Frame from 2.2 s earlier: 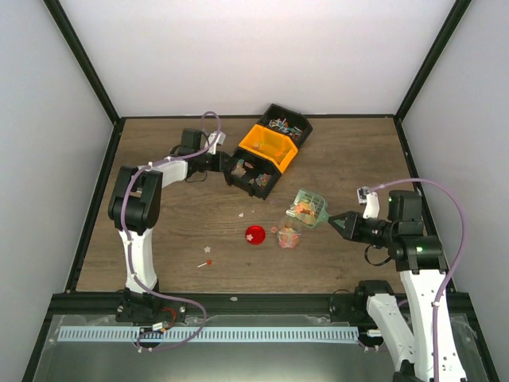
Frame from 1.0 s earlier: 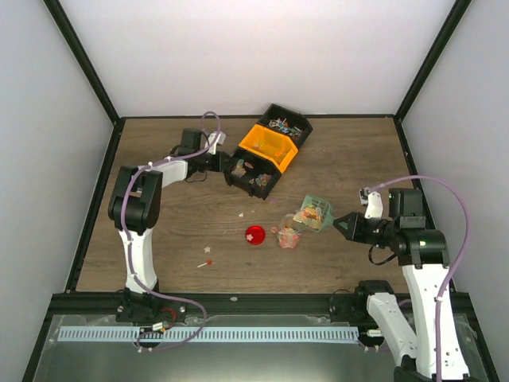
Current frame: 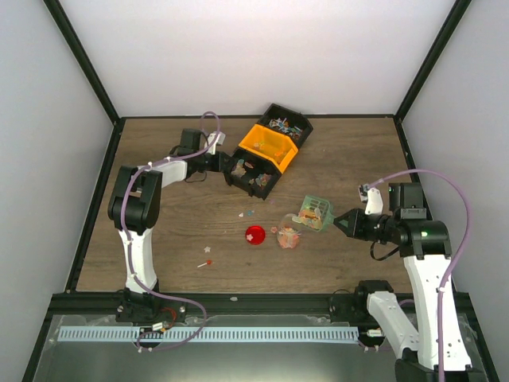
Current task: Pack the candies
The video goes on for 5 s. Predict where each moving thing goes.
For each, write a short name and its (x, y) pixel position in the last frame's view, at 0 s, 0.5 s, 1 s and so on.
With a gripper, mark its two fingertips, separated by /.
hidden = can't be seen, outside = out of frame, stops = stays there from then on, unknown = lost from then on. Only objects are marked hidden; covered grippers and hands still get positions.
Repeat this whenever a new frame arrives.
green slotted scoop: (318, 215) (313, 214) (312, 213) (314, 213) (317, 213) (316, 212) (310, 206) (308, 195) (308, 165) (316, 140) (309, 135)
robot's right gripper: (336, 221)/(337, 222) (331, 221)/(333, 221) (328, 218)/(330, 218) (330, 219)/(332, 219) (333, 218)/(336, 219) (330, 218)/(332, 218) (322, 216)/(324, 217) (323, 202)/(325, 203) (322, 171)/(324, 172) (327, 147)/(328, 148) (322, 137)/(323, 139)

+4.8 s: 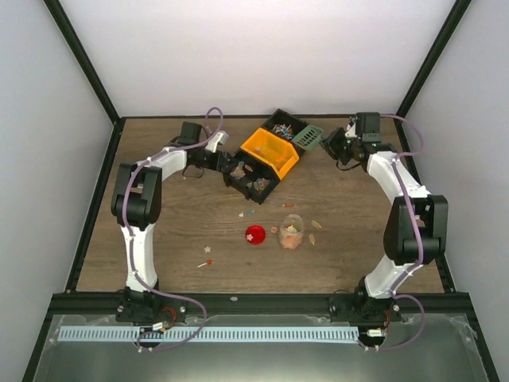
green slotted scoop: (309, 138) (309, 129) (309, 134) (309, 138) (308, 138) (308, 146) (306, 147) (296, 143) stops
robot's left gripper: (229, 161)/(238, 164) (229, 135)/(242, 140) (249, 138)/(257, 142) (252, 141)/(254, 141) (254, 142)/(256, 143) (256, 143)/(257, 144) (257, 145)/(258, 145) (256, 145)/(258, 146) stops
robot's right gripper: (321, 142)/(323, 144) (322, 132)/(323, 134) (321, 137)/(322, 138) (321, 138)/(323, 140) (320, 134)/(321, 136) (319, 146)/(320, 147) (314, 146)/(316, 147) (301, 143)/(302, 144) (300, 144)/(301, 145) (297, 147)/(297, 148) (300, 150)/(300, 151)

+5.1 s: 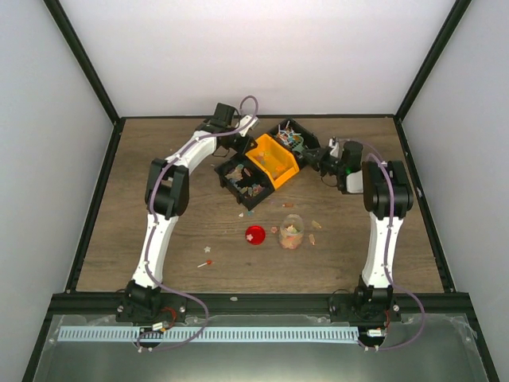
green slotted scoop: (294, 143) (299, 144) (298, 144) (297, 144) (302, 147) (305, 143) (304, 146) (323, 143) (326, 137) stops
robot's left gripper: (254, 144)/(255, 145) (255, 145)/(256, 146) (254, 146)/(257, 148) (253, 146)/(257, 148) (252, 145)/(258, 148) (248, 147)/(258, 153) (245, 142)/(262, 151) (237, 138)/(256, 150) (250, 210)/(267, 231) (266, 226)/(282, 248) (275, 220)/(292, 243)
robot's right gripper: (302, 152)/(302, 153) (309, 153)/(309, 154) (308, 153)/(309, 155) (310, 152)/(311, 153) (315, 156)/(315, 157) (320, 153)/(320, 155) (320, 155)/(320, 157) (337, 156)/(337, 157) (340, 149)/(340, 150) stops

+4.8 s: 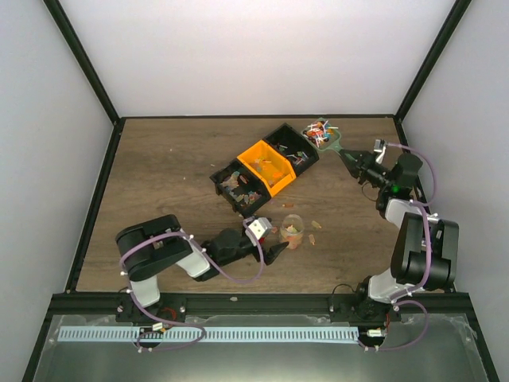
green slotted scoop: (325, 138) (325, 138) (325, 139) (325, 139) (324, 140) (323, 142) (318, 154) (309, 168) (305, 175) (302, 178) (302, 179)
clear candy jar: (291, 232) (293, 229) (293, 228) (280, 210) (277, 201) (274, 193) (274, 198) stops
robot's left gripper: (272, 220)/(289, 243) (282, 218)/(298, 241) (286, 218)/(302, 240) (274, 205)/(291, 224) (272, 192)/(289, 210) (269, 185)/(287, 204) (264, 198)/(281, 217) (265, 197)/(280, 218) (255, 200)/(272, 220) (237, 187)/(256, 203) (228, 187)/(249, 198)
robot's right gripper: (341, 151)/(341, 153) (341, 152)/(341, 153) (341, 153)/(341, 154) (341, 153)/(341, 154) (340, 154)/(340, 155) (340, 155)/(340, 156) (336, 167)/(336, 168) (326, 181)/(326, 182) (322, 188)/(323, 188) (319, 190)/(320, 190) (319, 192)/(320, 192)

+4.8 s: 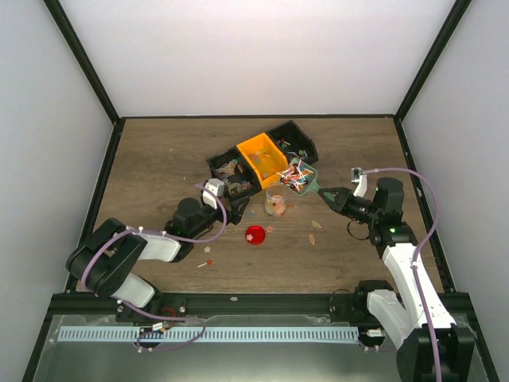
robot's left gripper: (229, 187)/(250, 199) (228, 189)/(250, 199) (225, 187)/(247, 196) (221, 188)/(243, 197) stops

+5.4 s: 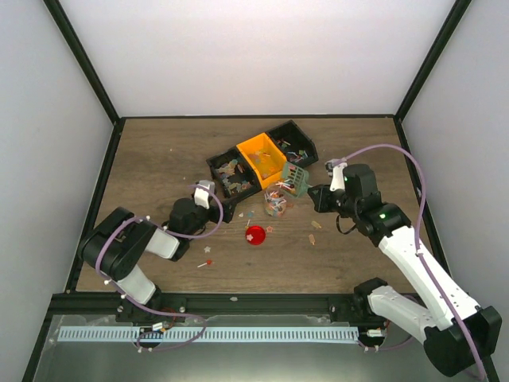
green slotted scoop: (296, 180) (300, 177) (297, 178) (301, 166) (306, 149) (293, 151) (258, 149) (243, 163) (247, 168) (243, 171) (243, 169)
robot's left gripper: (217, 190)/(239, 198) (217, 190)/(239, 198) (217, 191)/(238, 198) (218, 189)/(239, 197) (215, 161)/(239, 164) (204, 167)/(223, 164) (195, 170)/(214, 165) (197, 137)/(210, 137) (214, 141)/(222, 145) (217, 146)/(222, 150) (218, 153)/(222, 155)
robot's right gripper: (309, 190)/(311, 190) (312, 186)/(314, 186) (312, 188)/(314, 188) (310, 181)/(312, 181) (321, 157)/(322, 158) (316, 153)/(318, 154) (284, 143)/(285, 144) (256, 164)/(258, 165) (259, 169)/(261, 171) (254, 171)/(256, 173) (252, 171)/(254, 172)

